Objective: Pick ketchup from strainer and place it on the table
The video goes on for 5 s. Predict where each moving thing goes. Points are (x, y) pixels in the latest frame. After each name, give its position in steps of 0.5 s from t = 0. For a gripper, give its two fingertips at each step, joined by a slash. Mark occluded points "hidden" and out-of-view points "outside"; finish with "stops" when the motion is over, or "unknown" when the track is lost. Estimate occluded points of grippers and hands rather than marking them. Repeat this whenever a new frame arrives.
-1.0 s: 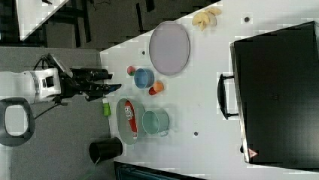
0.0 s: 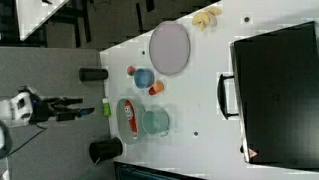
red ketchup bottle: (132, 118) (132, 118) (132, 118) (132, 118) (127, 117) (114, 116) (102, 115) (97, 110) (113, 93) (148, 79) (172, 77)
black robot gripper: (94, 109)/(83, 100) (99, 118)/(92, 114) (109, 123)/(104, 123) (128, 118)/(124, 119) (133, 117)/(128, 118) (121, 117)/(117, 118) (110, 116)/(105, 117) (107, 112)/(101, 113) (123, 96)/(116, 98) (158, 83)/(150, 86) (183, 81)/(174, 84)

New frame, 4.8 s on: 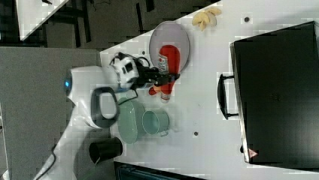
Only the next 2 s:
red ketchup bottle: (168, 71) (178, 86) (188, 101) (190, 105) (190, 105)
black robot gripper: (180, 76)/(171, 79) (186, 90)/(178, 91) (193, 104)/(186, 104) (178, 96)/(169, 97) (167, 88)/(157, 90)

